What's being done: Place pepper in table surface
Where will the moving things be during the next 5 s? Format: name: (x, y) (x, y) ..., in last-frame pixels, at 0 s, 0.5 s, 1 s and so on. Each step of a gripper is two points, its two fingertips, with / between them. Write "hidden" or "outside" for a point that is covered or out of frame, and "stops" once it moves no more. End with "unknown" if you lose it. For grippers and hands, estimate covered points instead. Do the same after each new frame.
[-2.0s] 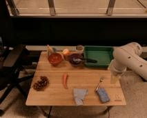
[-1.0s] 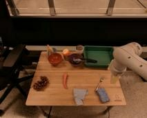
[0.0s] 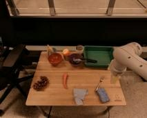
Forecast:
robot's right gripper: (113, 83)/(109, 70) (111, 83)/(108, 69) (97, 82)/(98, 70) (94, 82)/(97, 70) (85, 82)/(89, 72) (82, 81)/(87, 71) (81, 80)/(86, 70) (76, 74)/(83, 66) (74, 74)/(81, 67) (70, 76)/(78, 69) (64, 81)/(71, 74)

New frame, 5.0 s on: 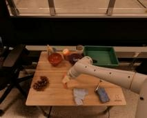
orange-red chili pepper: (65, 81) (65, 81) (65, 81) (63, 80) (61, 80) (60, 76) (61, 73) (63, 67) (66, 61) (66, 64) (68, 70)
robot's right gripper: (64, 81)/(71, 74) (61, 84)/(69, 76) (58, 86)/(65, 80) (62, 84)/(63, 83) (62, 84)/(63, 83) (63, 77)/(64, 77) (63, 76)/(64, 76) (66, 70)/(67, 69) (69, 64)/(70, 63) (69, 67)/(70, 67) (70, 74)/(71, 73)

